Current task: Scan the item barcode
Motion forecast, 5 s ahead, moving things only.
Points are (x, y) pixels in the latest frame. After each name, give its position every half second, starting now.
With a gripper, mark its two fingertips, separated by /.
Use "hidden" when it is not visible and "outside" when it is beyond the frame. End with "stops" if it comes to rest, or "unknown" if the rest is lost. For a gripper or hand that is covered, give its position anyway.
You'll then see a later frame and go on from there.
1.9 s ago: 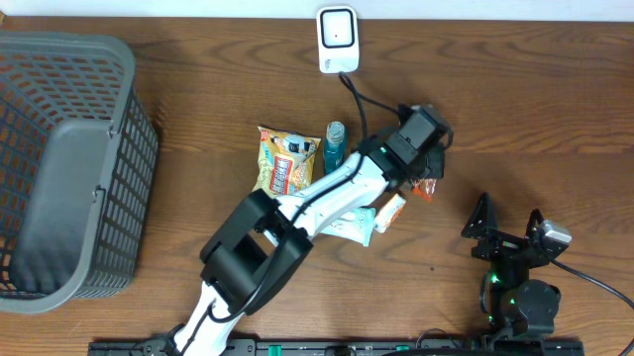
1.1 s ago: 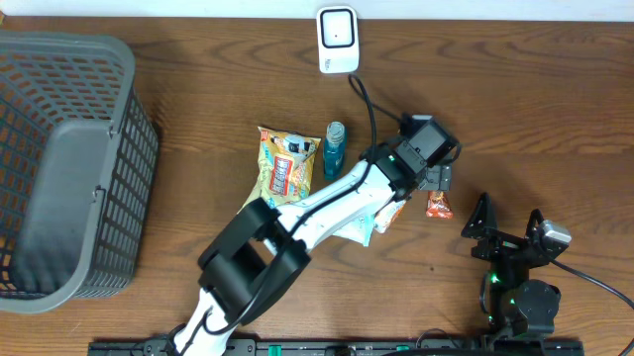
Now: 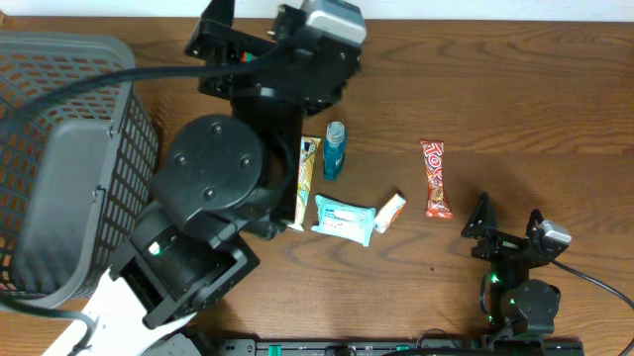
robot's left gripper: outside/(316, 5) (104, 41)/(190, 56) (68, 132)/(150, 131) (89, 165)/(164, 174) (88, 166)/(158, 168) (89, 166)/(157, 168) (90, 166)/(158, 168) (91, 168)/(159, 171) (91, 168)/(159, 171) (90, 173)/(159, 177) (92, 179)/(162, 185)
robot's right gripper: (486, 195)/(532, 210) (486, 195)/(532, 210) (440, 206)/(470, 205) (430, 214)/(438, 217) (487, 190)/(473, 188) (461, 116)/(473, 138) (371, 174)/(395, 184) (380, 200)/(395, 205) (383, 198)/(412, 214) (388, 210)/(397, 216) (392, 221)/(393, 221)

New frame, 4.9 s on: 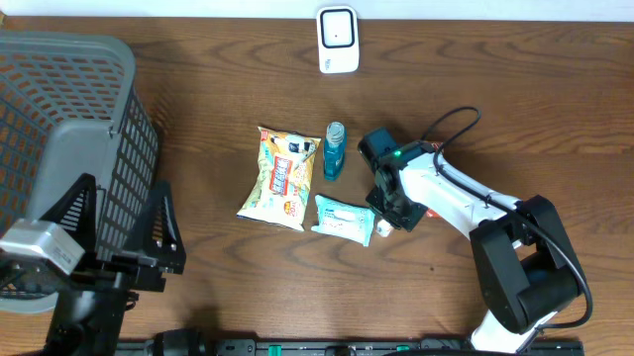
small orange and white packet: (390, 217) (377, 220) (355, 209) (348, 200) (363, 211) (360, 203) (343, 189) (331, 162) (322, 156) (343, 139) (361, 145)
robot's left gripper: (92, 175)/(161, 180) (93, 180)/(163, 186) (94, 180)/(163, 186) (95, 181)/(165, 187) (97, 182)/(165, 188) (99, 181)/(167, 186) (106, 179)/(171, 183) stops
robot's right gripper: (389, 217)/(396, 221) (371, 222)/(373, 223) (341, 210)/(342, 212) (337, 199)/(338, 200) (352, 214)/(353, 216) (351, 201)/(350, 200) (331, 198)/(330, 196) (320, 159)/(320, 158) (304, 171)/(302, 168) (325, 149)/(324, 146) (343, 154)/(342, 151)

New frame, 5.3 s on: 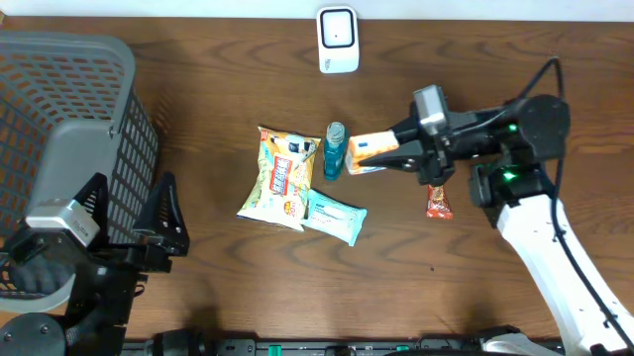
small orange and white packet: (372, 152) (394, 152) (409, 152) (400, 162) (412, 127) (393, 87) (364, 25) hidden hidden hidden hidden
robot's left gripper: (103, 174)/(166, 172) (70, 172)/(136, 162) (69, 173)/(135, 162) (71, 174)/(136, 163) (65, 171)/(132, 160) (71, 175)/(136, 163) (77, 177)/(141, 165) (86, 178)/(147, 166) (101, 199)/(167, 203) (116, 232)/(180, 244) (81, 238)/(145, 233)
robot's right gripper: (360, 156)/(360, 153) (386, 157)/(386, 155) (400, 138)/(399, 139) (388, 156)/(388, 159) (401, 120)/(401, 121) (388, 87)/(390, 87) (357, 14)/(359, 15) (336, 34)/(338, 34) (445, 26)/(447, 27) (619, 108)/(621, 109) outside

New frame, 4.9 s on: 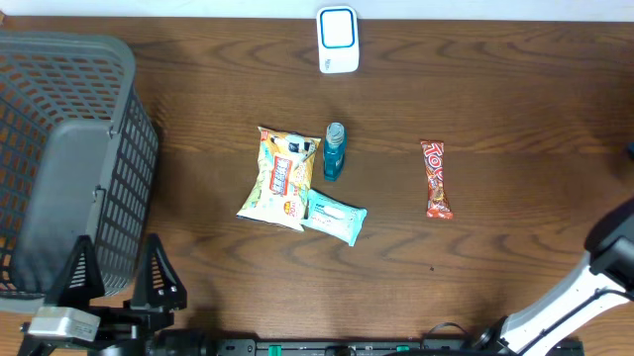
red candy bar: (435, 179) (435, 179) (435, 179) (435, 179) (435, 179) (435, 178) (436, 180) (408, 193) (382, 201) (371, 203) (353, 221)
robot's left gripper: (88, 236)/(152, 234) (96, 226)/(154, 216) (123, 202)/(176, 194) (144, 201)/(192, 194) (154, 214)/(200, 205) (151, 218)/(197, 206) (154, 223)/(199, 212) (163, 244)/(206, 231) (165, 250)/(208, 237) stops
robot's right gripper: outside outside outside (535, 83)/(584, 106) (431, 141)/(471, 144) (423, 167)/(438, 167) (446, 174)/(446, 174) (385, 198)/(385, 198) (370, 183)/(370, 183) (365, 200)/(365, 200) (345, 222)/(345, 222)

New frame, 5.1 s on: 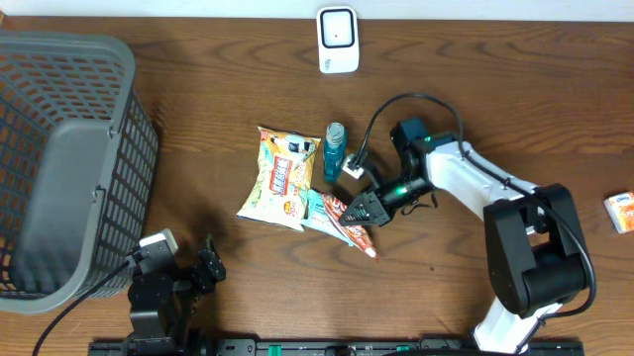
red candy bar: (349, 224) (343, 235) (352, 227) (356, 224) (356, 224) (355, 225) (352, 226) (350, 223) (360, 230) (354, 238) (310, 253)
robot's right gripper: (341, 222)/(341, 222) (340, 220)/(340, 219) (356, 206)/(369, 204) (356, 207)/(375, 198) (356, 230)/(367, 225) (359, 238)/(367, 233) (353, 240)/(358, 238) (352, 235)/(352, 235) (374, 239)/(374, 239) (359, 240)/(359, 240) (330, 233)/(330, 233)

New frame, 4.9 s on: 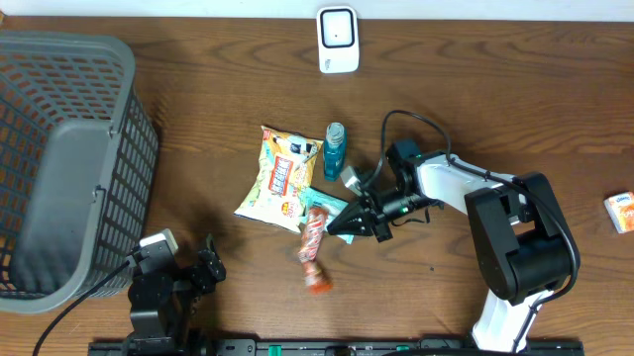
red candy bar: (313, 249) (298, 266) (298, 266) (298, 266) (310, 272) (305, 273) (292, 260) (287, 258) (292, 258) (362, 255) (401, 189)
robot's right gripper: (329, 231)/(329, 231) (337, 248)/(338, 243) (301, 273)/(320, 262) (277, 256)/(322, 254) (307, 261)/(314, 262) (303, 261)/(303, 261) (284, 253)/(284, 253) (281, 257)/(281, 257) (286, 259)/(286, 259) (351, 248)/(351, 248) (397, 178)/(397, 178)

